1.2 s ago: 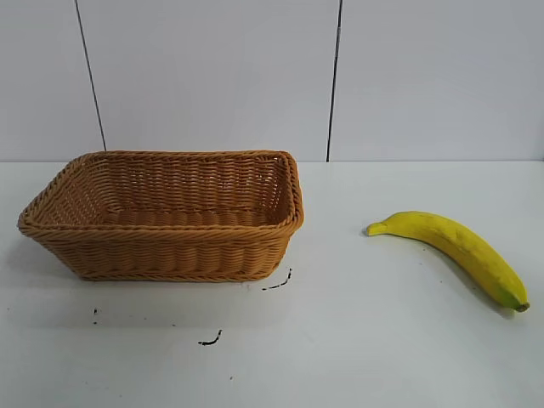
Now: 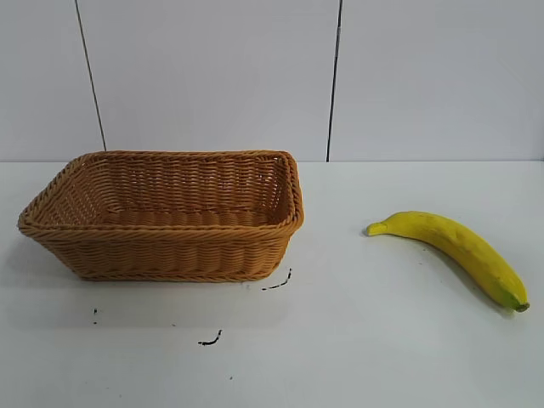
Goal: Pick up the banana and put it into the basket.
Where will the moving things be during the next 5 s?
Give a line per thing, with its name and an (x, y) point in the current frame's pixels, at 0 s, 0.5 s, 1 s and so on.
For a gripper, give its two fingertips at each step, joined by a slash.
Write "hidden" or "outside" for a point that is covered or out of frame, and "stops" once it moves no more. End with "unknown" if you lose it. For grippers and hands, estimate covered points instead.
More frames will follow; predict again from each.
yellow banana: (458, 247) (458, 247) (458, 247) (458, 247) (458, 247) (458, 247) (460, 234) (465, 206) (469, 179) (458, 106) (372, 87)
black robot gripper: outside outside (519, 88)/(542, 68) (477, 162)/(537, 140) (461, 171)/(521, 149) (448, 211)/(508, 190) (441, 233)/(496, 214) (450, 212)/(496, 193) (459, 190)/(496, 172) (450, 121)/(486, 104) (365, 104)/(398, 82)

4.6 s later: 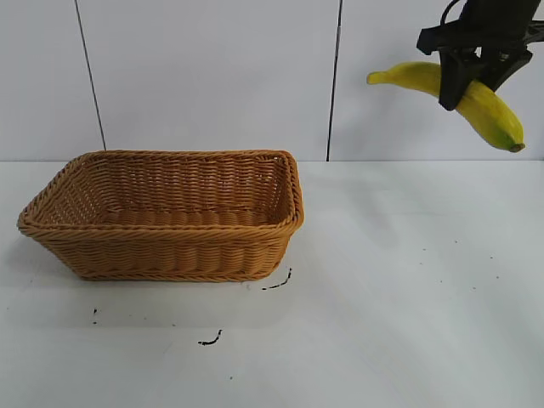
yellow banana: (456, 94) (361, 86) (258, 90) (185, 129) (183, 184) (182, 212) (178, 215) stops
black robot gripper: (448, 110)/(484, 94) (354, 103)/(387, 80) (255, 109)/(281, 83) (180, 151)/(200, 128) (166, 197)/(189, 182) (162, 191)/(190, 179) (184, 145)/(236, 115) (274, 110)/(334, 102) (410, 104)/(472, 98) (444, 94)/(513, 90) (465, 88)/(537, 86)

